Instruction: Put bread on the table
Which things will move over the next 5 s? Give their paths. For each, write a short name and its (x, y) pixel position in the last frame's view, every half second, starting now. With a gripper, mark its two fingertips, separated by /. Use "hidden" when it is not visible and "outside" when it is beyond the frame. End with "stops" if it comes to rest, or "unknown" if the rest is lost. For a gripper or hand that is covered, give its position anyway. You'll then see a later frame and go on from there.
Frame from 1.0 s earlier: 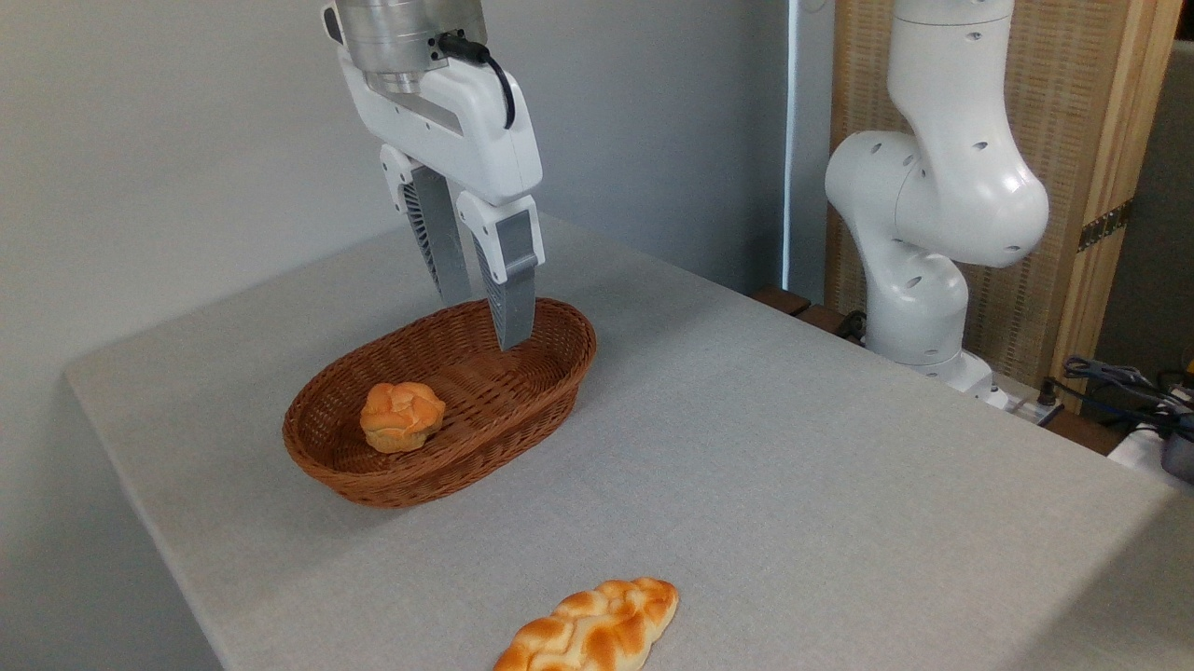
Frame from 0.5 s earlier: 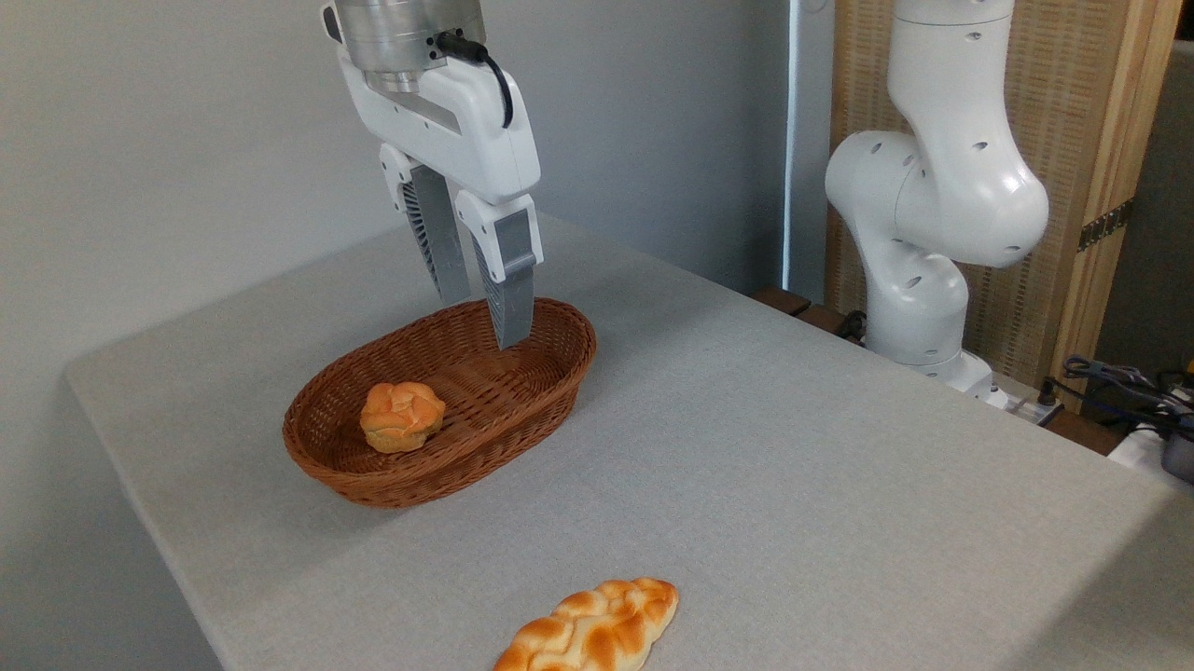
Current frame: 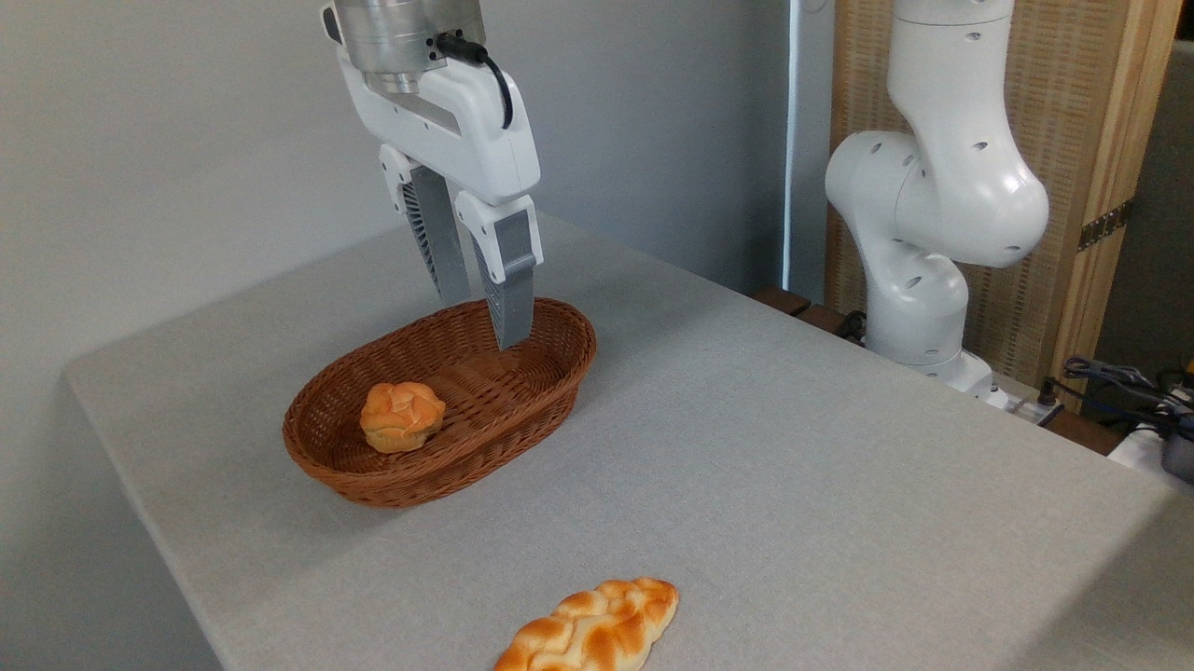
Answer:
robot gripper: (513, 343)/(455, 300) (468, 357)/(430, 315) (422, 371)/(405, 329) (387, 386)/(387, 345) (394, 404)/(399, 365) (397, 420)/(404, 379) (397, 429)/(405, 388) (394, 435)/(403, 394) (394, 430)/(400, 403) (391, 424)/(396, 403) (382, 414)/(387, 394)

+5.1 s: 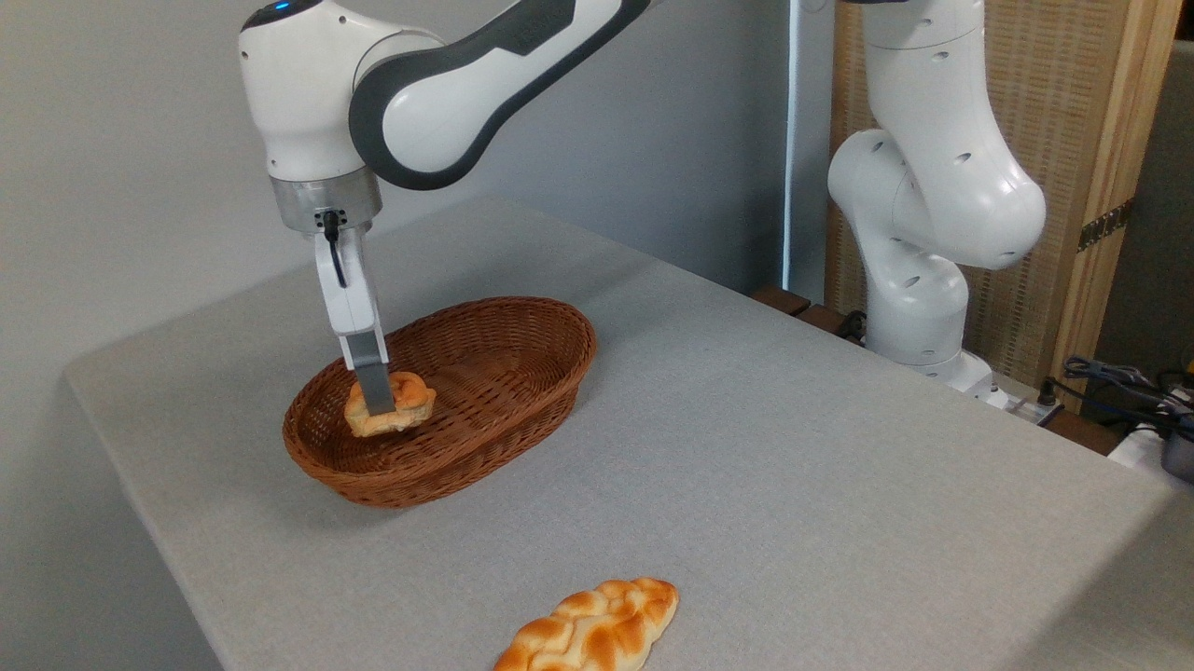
round orange bread bun: (390, 404) (422, 378) (535, 363) (598, 424) (627, 472) (638, 473) (651, 520) stops
robot gripper: (381, 412)/(384, 391) (414, 386)/(414, 367) (528, 370)/(525, 353) (589, 433)/(585, 412) (621, 483)/(616, 458) (634, 490)/(629, 464) (610, 479)/(597, 429) (497, 370)/(449, 323) (490, 347)/(435, 302) (502, 348)/(446, 303) (502, 347)/(444, 303)

